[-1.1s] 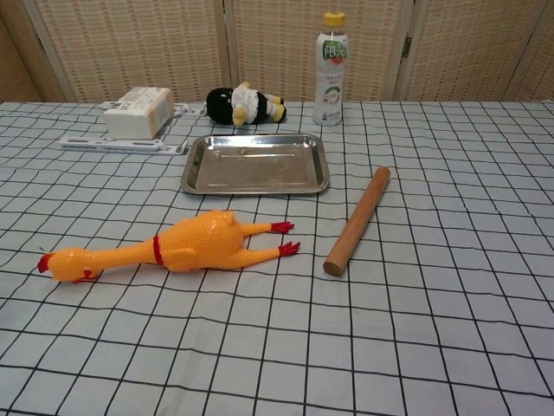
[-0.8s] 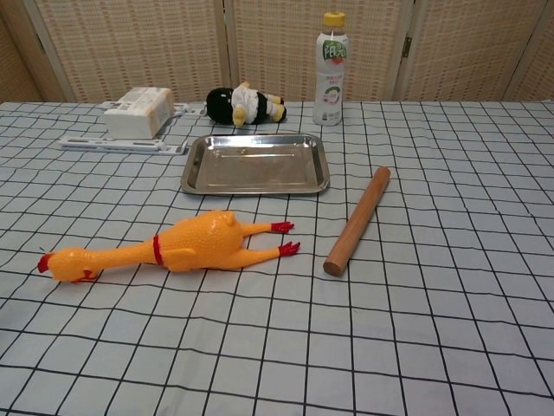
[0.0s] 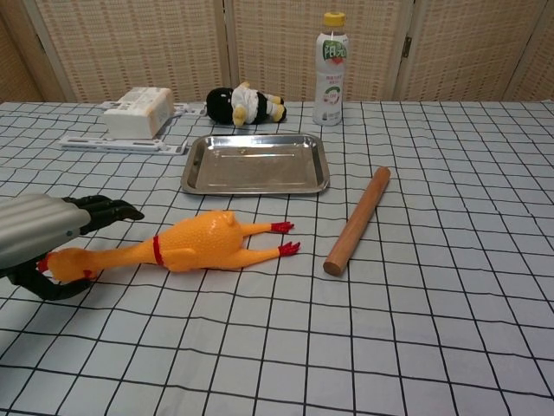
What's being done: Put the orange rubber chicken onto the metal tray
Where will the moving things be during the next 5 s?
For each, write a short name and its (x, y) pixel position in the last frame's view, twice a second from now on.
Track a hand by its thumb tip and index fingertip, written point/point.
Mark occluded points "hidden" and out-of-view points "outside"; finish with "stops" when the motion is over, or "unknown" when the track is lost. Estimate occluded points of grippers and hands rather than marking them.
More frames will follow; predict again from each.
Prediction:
orange rubber chicken: (176, 247) (176, 247) (186, 241) (198, 233) (209, 222) (222, 213) (230, 211) (216, 208) (223, 204) (224, 196) (209, 189)
left robot hand: (90, 283)/(143, 217) (118, 273)/(149, 237) (127, 254)/(136, 239) (127, 241)/(136, 223) (131, 223)/(140, 206) (136, 213)/(145, 195) (130, 208)/(141, 192) (126, 200)/(138, 182) (132, 196)/(143, 178) (128, 189)/(140, 172) (121, 172)/(133, 156)
right robot hand: outside outside outside (525, 253)/(508, 125) (380, 263)/(313, 140) (261, 265)/(235, 158) (264, 257)/(259, 174) (297, 257)/(255, 142) (284, 262)/(256, 160) (283, 254)/(267, 164) (325, 252)/(277, 127)

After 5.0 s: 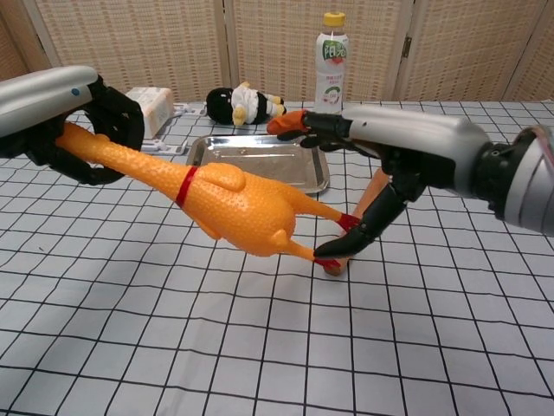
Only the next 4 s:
orange rubber chicken: (208, 192) (233, 148) (240, 131) (259, 133) (267, 135) (261, 145) (255, 159) stops
metal tray: (255, 165) (255, 165) (255, 165) (269, 167) (280, 167) stops
left robot hand: (119, 175)/(131, 159) (152, 132)/(160, 117) (173, 121)/(178, 108) (199, 133)/(203, 113) (209, 136)/(221, 87) (212, 148)/(226, 102) (224, 158)/(242, 114) (168, 151)/(188, 94) (29, 159)/(39, 91)
right robot hand: (315, 253)/(267, 128) (468, 234)/(407, 103) (503, 236)/(444, 120) (511, 238)/(455, 131) (514, 241)/(458, 133) (513, 238)/(458, 130) (521, 229)/(468, 118) (533, 218)/(483, 103) outside

